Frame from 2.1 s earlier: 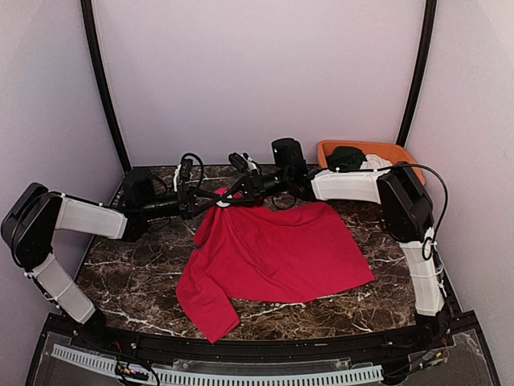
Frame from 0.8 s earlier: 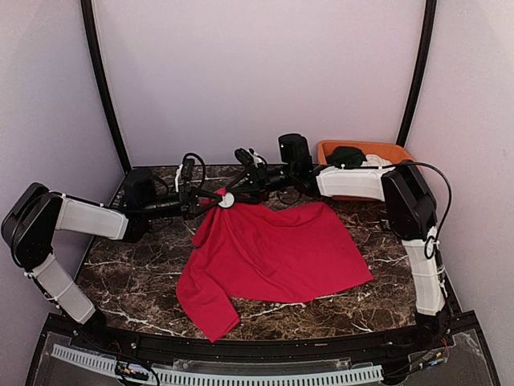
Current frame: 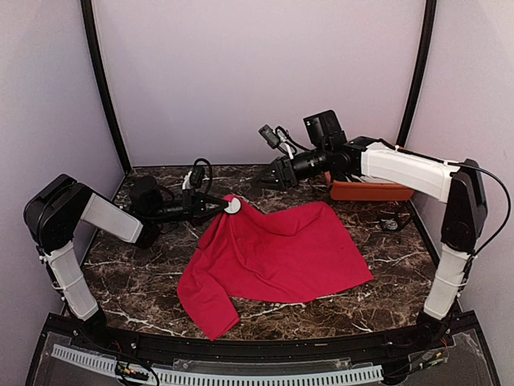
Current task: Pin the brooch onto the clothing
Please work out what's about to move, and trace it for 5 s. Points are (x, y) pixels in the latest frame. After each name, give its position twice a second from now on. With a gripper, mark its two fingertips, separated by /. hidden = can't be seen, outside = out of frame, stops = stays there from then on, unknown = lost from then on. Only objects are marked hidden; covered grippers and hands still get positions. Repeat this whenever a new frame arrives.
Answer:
round white brooch: (233, 206) (238, 210) (238, 210) (239, 209) (237, 208) (235, 207) (235, 207) (234, 206) (232, 205) (234, 207) (204, 222)
robot's left gripper: (228, 205)/(227, 205) (233, 210)/(232, 209) (233, 210)/(233, 209) (234, 209)/(233, 208) (233, 209)/(232, 205) (209, 187)/(217, 180) (198, 236)/(214, 235) (202, 247)/(215, 249) (210, 242)/(211, 243) (185, 221)/(185, 221) (158, 206)/(159, 207)
robot's right gripper: (252, 184)/(256, 181) (252, 218)/(256, 206) (255, 212)/(259, 194) (250, 224)/(250, 210) (245, 220)/(245, 205) (276, 197)/(287, 169) (283, 226)/(293, 208) (283, 239)/(294, 225) (295, 243)/(307, 228) (305, 247)/(314, 237) (317, 242)/(318, 242)

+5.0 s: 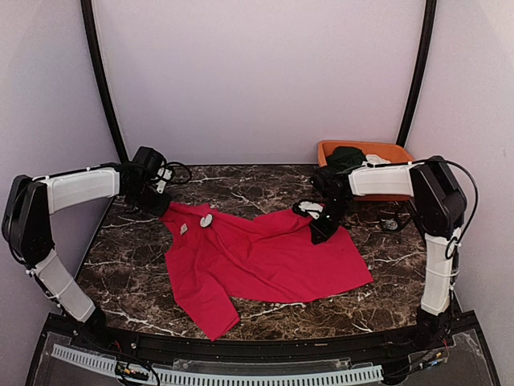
round white brooch: (206, 220) (193, 236) (193, 236) (193, 236) (193, 236) (194, 236) (202, 232) (206, 229) (208, 225) (211, 219) (207, 220)
robot's left gripper: (161, 208)/(162, 208) (151, 205)/(159, 208) (163, 188)/(183, 201) (162, 209)/(179, 227) (160, 218)/(174, 237) (165, 228)/(168, 231) (164, 225)/(167, 229) (162, 205)/(176, 222) (179, 222)/(179, 223) (179, 218)/(180, 219) (166, 211)/(172, 218)
robot's right gripper: (314, 242)/(316, 241) (320, 241)/(325, 236) (301, 224)/(310, 206) (271, 222)/(274, 200) (267, 229)/(268, 210) (264, 225)/(264, 220) (274, 218)/(274, 218) (276, 217)/(276, 216) (280, 213)/(280, 213) (287, 208)/(287, 207) (274, 221)/(275, 212)

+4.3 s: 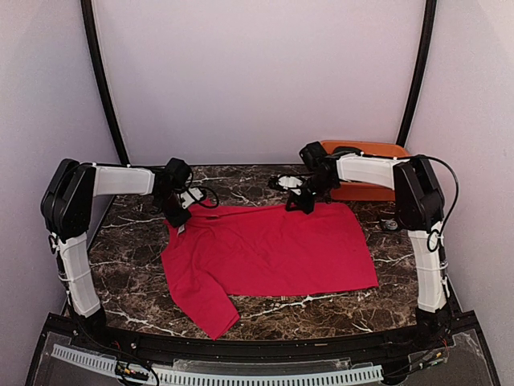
round white brooch: (212, 218) (208, 220) (204, 222) (202, 223) hidden hidden hidden hidden hidden hidden hidden
robot's left gripper: (179, 219)/(180, 220) (171, 214)/(173, 216) (158, 202)/(171, 216) (174, 169)/(197, 193) (194, 192)/(215, 220) (199, 193)/(219, 222) (201, 195)/(220, 225) stops
robot's right gripper: (288, 209)/(288, 208) (276, 215)/(276, 213) (284, 221)/(289, 203) (323, 188)/(347, 176) (362, 215)/(389, 212) (371, 217)/(395, 214) (377, 219)/(400, 217) (377, 217)/(398, 215) (376, 221)/(398, 219) stops

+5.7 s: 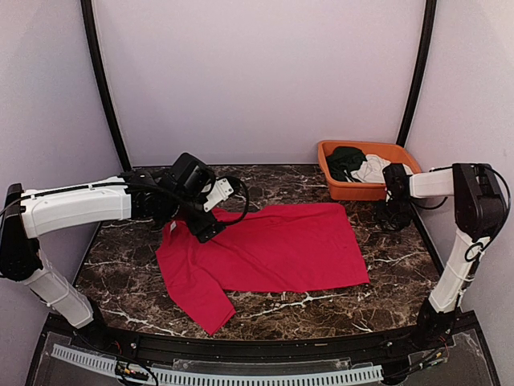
round white brooch: (390, 224) hidden hidden hidden (374, 216) (324, 189) (298, 208) (279, 287) (258, 366) stops
robot's left gripper: (202, 197)/(221, 227) (203, 197)/(221, 228) (203, 197)/(222, 228) (204, 198)/(222, 229) (204, 197)/(224, 227) (207, 184)/(221, 227) (229, 179)/(231, 230) (248, 189)/(246, 224) (219, 231)/(230, 263) (196, 217)/(211, 254) (158, 202)/(182, 234)
robot's right gripper: (377, 219)/(399, 222) (378, 221)/(396, 224) (379, 221)/(393, 223) (380, 221)/(392, 223) (376, 207)/(388, 210) (319, 182)/(327, 181) (297, 199)/(291, 197) (286, 223)/(282, 215) (305, 237)/(313, 217) (280, 329)/(280, 297) (244, 360)/(244, 329)

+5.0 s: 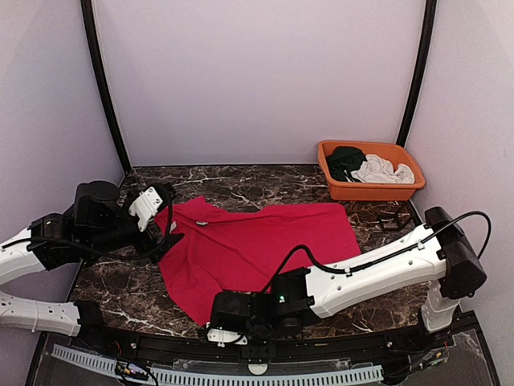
robot's left gripper: (159, 202)/(183, 235) (151, 203)/(177, 234) (152, 205)/(177, 236) (152, 205)/(178, 236) (152, 206)/(178, 237) (172, 210)/(195, 242) (233, 198)/(249, 210) (258, 205)/(264, 209) (262, 215)/(266, 217) (263, 222)/(266, 224) (265, 225)/(267, 226)
robot's right gripper: (245, 359)/(244, 328) (255, 366)/(257, 343) (259, 366)/(260, 352) (258, 362)/(258, 361) (260, 351)/(260, 349) (270, 277)/(271, 276) (273, 228)/(274, 227) (278, 225)/(278, 223) (275, 224)/(275, 223) (272, 223)/(273, 222) (272, 221)/(272, 220)

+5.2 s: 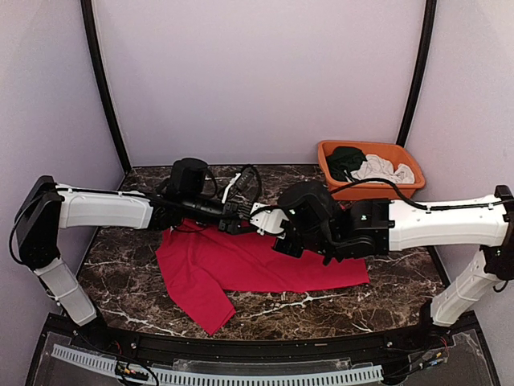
round white brooch: hidden hidden hidden (268, 214) (267, 212) (266, 209) (265, 209) (263, 209) (267, 213) (278, 221) (287, 230)
robot's left gripper: (265, 226)/(267, 227) (266, 228)/(266, 228) (266, 228)/(266, 228) (261, 212)/(261, 212) (263, 216)/(263, 216) (263, 215)/(263, 215) (262, 215)/(262, 215) (261, 214)/(261, 214) (249, 215)/(248, 220) (250, 216)/(252, 224) (277, 229)/(279, 233)
robot's right gripper: (271, 221)/(271, 220) (270, 223)/(271, 221) (268, 230)/(277, 209) (282, 229)/(304, 201) (272, 221)/(284, 205) (274, 217)/(277, 208) (268, 221)/(269, 216) (268, 213)/(268, 212) (267, 215)/(267, 215) (282, 219)/(283, 218) (293, 234)/(293, 233)

